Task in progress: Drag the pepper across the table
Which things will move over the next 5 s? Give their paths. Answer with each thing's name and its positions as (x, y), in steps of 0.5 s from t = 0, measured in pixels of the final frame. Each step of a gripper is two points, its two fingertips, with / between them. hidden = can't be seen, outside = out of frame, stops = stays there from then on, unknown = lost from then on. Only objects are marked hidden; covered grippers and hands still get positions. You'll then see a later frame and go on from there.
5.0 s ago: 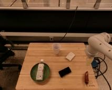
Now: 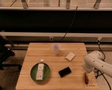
dark red pepper: (87, 78) (87, 78) (87, 78) (86, 78) (86, 78) (85, 78) (83, 76) (81, 73) (80, 70) (79, 67) (78, 65)
robot's right gripper: (89, 78)/(79, 67) (91, 77)/(79, 68) (92, 78)/(80, 70) (90, 77)/(83, 72) (87, 75)/(86, 75) (86, 74)/(86, 73) (84, 72)/(84, 72) (82, 69)/(82, 68) (81, 65)/(80, 65) (80, 63)/(80, 63) (79, 61)/(79, 61)

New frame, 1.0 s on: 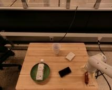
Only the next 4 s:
dark red pepper: (87, 78) (86, 78) (86, 78) (85, 78) (83, 76) (81, 73) (80, 70) (79, 67) (78, 65)
robot's right gripper: (92, 78)/(80, 70) (90, 77)/(83, 72) (87, 75)/(86, 75) (86, 74)/(86, 73) (84, 72)/(84, 72) (82, 69)/(82, 68) (81, 65)/(80, 65) (80, 63)/(80, 63) (79, 61)/(79, 61)

